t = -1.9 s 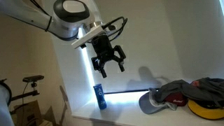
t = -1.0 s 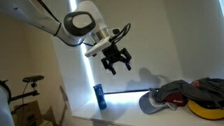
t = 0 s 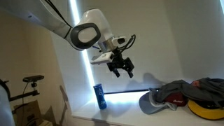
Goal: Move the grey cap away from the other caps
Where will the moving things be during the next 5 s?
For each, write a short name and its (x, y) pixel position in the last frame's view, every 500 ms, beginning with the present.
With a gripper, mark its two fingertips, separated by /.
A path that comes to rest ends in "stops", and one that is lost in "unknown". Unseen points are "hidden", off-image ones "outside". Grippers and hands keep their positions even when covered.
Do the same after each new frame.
gripper: (132, 76)/(120, 76) (129, 77)/(121, 72) (131, 80)/(124, 75) (134, 71)/(128, 65) (144, 90)/(139, 83) (146, 94)/(141, 87) (160, 105)/(153, 97) (156, 102)/(150, 94) (133, 85)/(129, 79) (135, 86)/(130, 80) (140, 86)/(136, 81)

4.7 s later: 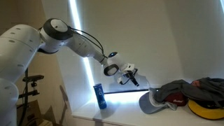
grey cap: (156, 102) (156, 102) (156, 102) (156, 102) (156, 102) (157, 102) (157, 103) (157, 102) (154, 101) (145, 93) (129, 79)
gripper: (138, 85)/(133, 80) (140, 86)/(136, 81) (143, 77)/(138, 74) (142, 84)/(137, 80) (145, 93)/(140, 89) (147, 97)/(142, 93) (147, 99)/(143, 95) (156, 102)/(152, 97) (157, 100)/(155, 98) (136, 85)/(136, 84) (117, 68)/(117, 68)

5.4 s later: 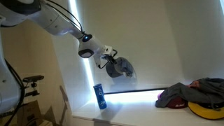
grey cap: (119, 68) (128, 63) (121, 63) (121, 65) (125, 66) (129, 57) (134, 47) (134, 44) (132, 41) (128, 48) (123, 53)
gripper: (116, 63)/(116, 63) (125, 57)/(125, 56) (116, 60)/(115, 59) (117, 59)/(117, 59) (122, 58)/(121, 55) (122, 57)/(121, 54) (125, 44)/(124, 43) (124, 43)/(124, 42) (123, 39)/(121, 38) (123, 41)/(121, 38) (120, 44)/(115, 38)

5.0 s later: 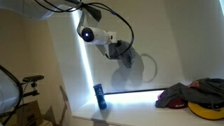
grey cap: (123, 53) (129, 49) (133, 47) (127, 52) (120, 57) (126, 50) (131, 71) (129, 70) (126, 69) (126, 72) (126, 76)
gripper: (120, 44)/(115, 38) (125, 41)/(120, 31) (128, 38)/(123, 31) (124, 45)/(121, 37) (122, 46)/(123, 38) (124, 40)/(125, 38) (133, 61)/(133, 61) (130, 62)/(131, 61) (126, 59)/(129, 56) (126, 61)/(130, 57) (124, 68)/(131, 61)

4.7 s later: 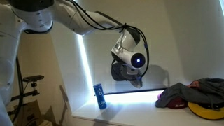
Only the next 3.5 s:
grey cap: (126, 74) (127, 77) (128, 79) (128, 85) (128, 92) (127, 98) stops
gripper: (126, 64)/(131, 59) (125, 69)/(132, 62) (126, 71)/(131, 62) (125, 68)/(126, 59) (123, 67)/(122, 58) (117, 68)/(113, 59) (115, 72)/(110, 63) unknown

